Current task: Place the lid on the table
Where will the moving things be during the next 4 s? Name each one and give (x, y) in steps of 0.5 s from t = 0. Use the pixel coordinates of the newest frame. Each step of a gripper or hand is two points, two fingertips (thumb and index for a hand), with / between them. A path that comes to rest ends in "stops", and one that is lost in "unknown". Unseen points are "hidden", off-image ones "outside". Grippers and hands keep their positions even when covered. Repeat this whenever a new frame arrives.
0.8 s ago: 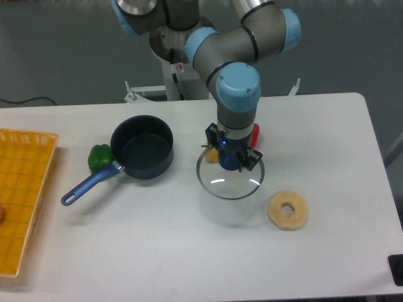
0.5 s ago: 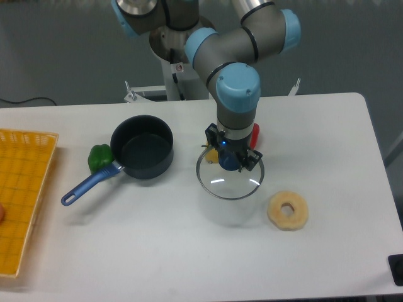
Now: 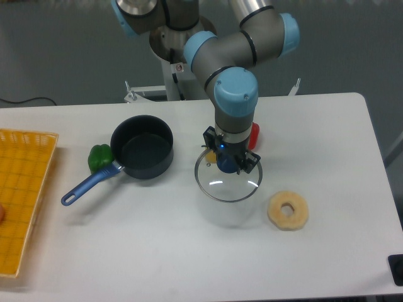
glass lid with blue knob: (228, 175) (222, 188) (217, 201) (215, 203) (214, 205) (211, 207) stops
human hand: outside outside outside outside outside (67, 243)/(80, 230) (72, 204)/(88, 200) (75, 192)/(87, 190) (77, 192)/(87, 188)
gripper: (238, 170)/(222, 160) (233, 179)/(217, 170) (226, 196)/(210, 188) (226, 199)/(209, 191) (223, 201)/(206, 193) (221, 202)/(204, 194) (219, 203)/(202, 195) (220, 205)/(200, 194) (225, 207)/(198, 193)

